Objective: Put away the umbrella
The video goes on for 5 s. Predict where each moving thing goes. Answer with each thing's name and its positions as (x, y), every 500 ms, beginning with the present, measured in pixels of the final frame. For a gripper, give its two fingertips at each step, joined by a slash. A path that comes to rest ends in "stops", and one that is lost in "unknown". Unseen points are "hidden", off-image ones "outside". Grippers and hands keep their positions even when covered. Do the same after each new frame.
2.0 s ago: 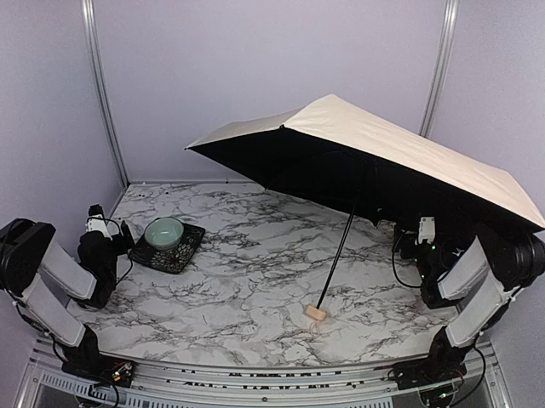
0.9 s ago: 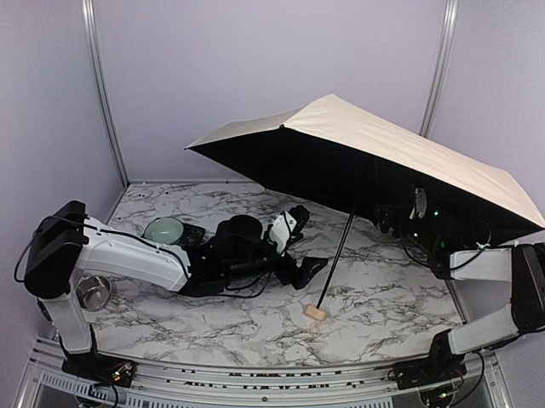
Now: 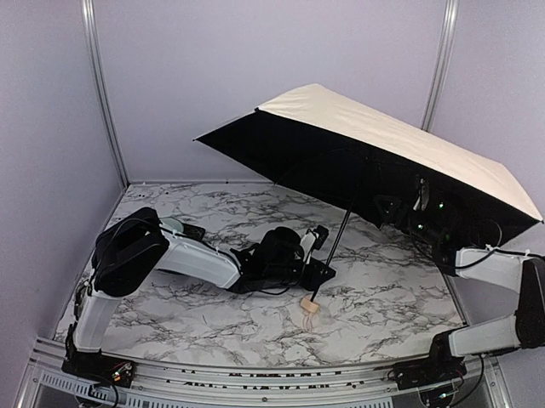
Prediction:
beige and black umbrella: (374, 166) (334, 123) (340, 104) (352, 118) (351, 115) (351, 112) stops
robot's left gripper: (331, 272)/(332, 273) (328, 257)/(328, 257) (330, 252)/(330, 253) (332, 267)/(333, 268) stops
robot's right gripper: (375, 197)/(389, 200) (364, 177)/(374, 172) (355, 172)/(360, 162) (354, 150)/(357, 141) (362, 124)/(357, 125) (348, 123)/(341, 128) (348, 119)/(340, 123) (355, 112)/(349, 114) (350, 114)/(349, 115) stops

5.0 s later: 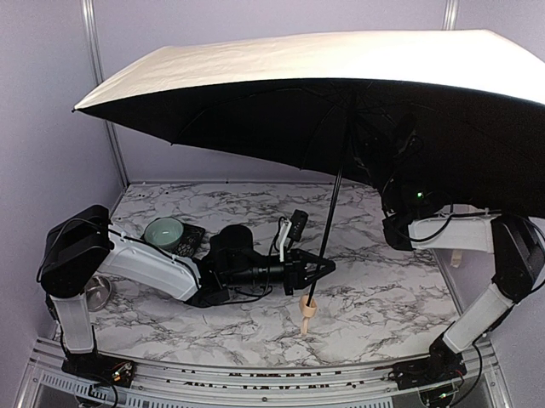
robot's left gripper: (333, 266)/(334, 266) (333, 265)/(334, 266) (330, 264)/(330, 265) (324, 264)/(324, 265) (324, 260)/(325, 261) (322, 258)/(323, 259) (326, 251)/(329, 255) (330, 251)/(330, 252) stops
robot's right gripper: (351, 116)/(349, 116) (349, 115)/(347, 116) (345, 117)/(344, 118) (346, 119)/(346, 119) (342, 132)/(343, 131) (343, 131)/(343, 131) (345, 130)/(345, 130) (348, 128)/(349, 127) (350, 121)/(349, 122) (357, 112)/(354, 113) (353, 107)/(350, 109)

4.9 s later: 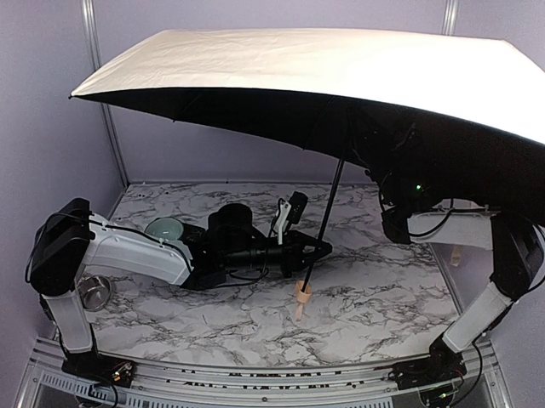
beige and black umbrella: (349, 105) (350, 105) (350, 105) (350, 105) (350, 106) (350, 100) (349, 97) (329, 86) (296, 67) (303, 72) (317, 82)
robot's left gripper: (330, 248)/(331, 249) (331, 249)/(331, 250) (330, 248)/(331, 249) (330, 249)/(330, 250) (329, 248)/(329, 249) (325, 248)/(325, 249) (325, 245)/(326, 246) (327, 246)/(328, 247) (329, 236)/(329, 237) stops
robot's right gripper: (353, 107)/(349, 109) (355, 104)/(352, 106) (356, 104)/(355, 104) (357, 104)/(355, 105) (356, 105)/(355, 105) (353, 107)/(353, 107) (349, 121)/(350, 120) (349, 121)/(349, 120) (351, 122)/(352, 119) (351, 126)/(353, 123) (341, 122)/(340, 112)

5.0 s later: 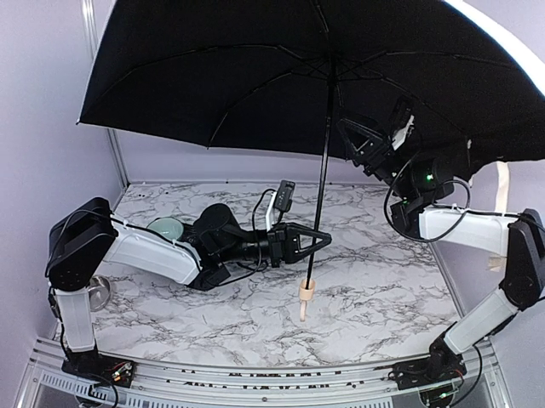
beige and black umbrella: (318, 83) (342, 93) (346, 94) (346, 94) (347, 95) (344, 94) (337, 96) (300, 84) (321, 82) (334, 94) (335, 95)
robot's left gripper: (330, 239)/(330, 240) (334, 250)/(334, 250) (335, 249)/(335, 250) (334, 248)/(334, 249) (335, 250)/(335, 251) (334, 246)/(334, 247) (322, 239)/(322, 240) (323, 191)/(323, 192) (320, 208)/(320, 209) (324, 220)/(325, 220) (326, 221)/(326, 222)
robot's right gripper: (340, 122)/(338, 111) (332, 115)/(331, 112) (347, 94)/(343, 96) (347, 94)/(346, 95) (348, 100)/(346, 103) (345, 104)/(345, 105) (335, 110)/(336, 110) (300, 174)/(300, 174) (322, 120)/(326, 117) (333, 93)/(333, 91) (336, 81)/(334, 80)

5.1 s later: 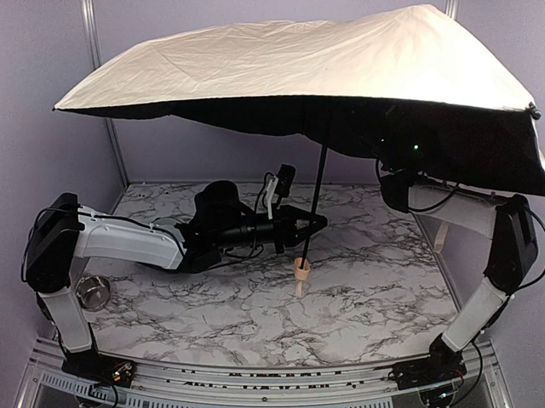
beige and black umbrella: (336, 94) (336, 94) (334, 95) (327, 107) (322, 126) (326, 120) (324, 120) (304, 166) (306, 166) (316, 149) (326, 142)
robot's left gripper: (326, 222)/(326, 222) (325, 222)/(326, 222) (324, 221)/(325, 222) (316, 220)/(317, 221) (312, 234)/(312, 234) (315, 230)/(316, 231) (315, 229)/(316, 230) (309, 187)/(310, 187) (308, 193)/(311, 195) (306, 212)/(316, 224) (292, 208)/(309, 227)
robot's right gripper: (334, 82)/(333, 81) (333, 81)/(332, 80) (328, 83)/(328, 83) (320, 90)/(321, 89) (321, 118)/(323, 117) (317, 130)/(320, 129) (318, 137)/(322, 136) (293, 176)/(296, 173) (299, 175)/(301, 173) (311, 158)/(314, 158) (307, 155)/(311, 154)

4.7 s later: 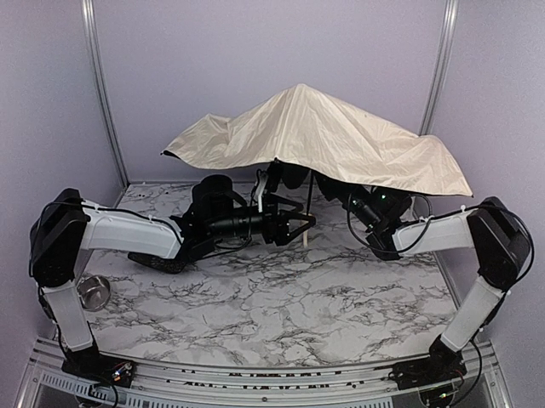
beige and black umbrella: (319, 151) (330, 135) (339, 121) (338, 124) (337, 126) (343, 136) (360, 143) (377, 150) (317, 241) (273, 279) (267, 285)
robot's left gripper: (301, 207)/(313, 220) (288, 211)/(305, 234) (277, 192)/(303, 217) (282, 187)/(292, 195) (280, 185)/(290, 193) (282, 166)/(292, 173) (287, 205)/(305, 231) (250, 225)/(267, 247) (225, 210)/(247, 224) (238, 200)/(259, 219) (238, 213)/(254, 234)
robot's right gripper: (310, 158)/(313, 158) (308, 148)/(312, 147) (322, 128)/(326, 129) (320, 130)/(323, 132) (312, 134)/(315, 136) (288, 155)/(291, 155) (317, 162)/(320, 162) (359, 148)/(364, 145) (319, 261)/(324, 241) (300, 319)/(305, 283) (312, 266)/(323, 231)

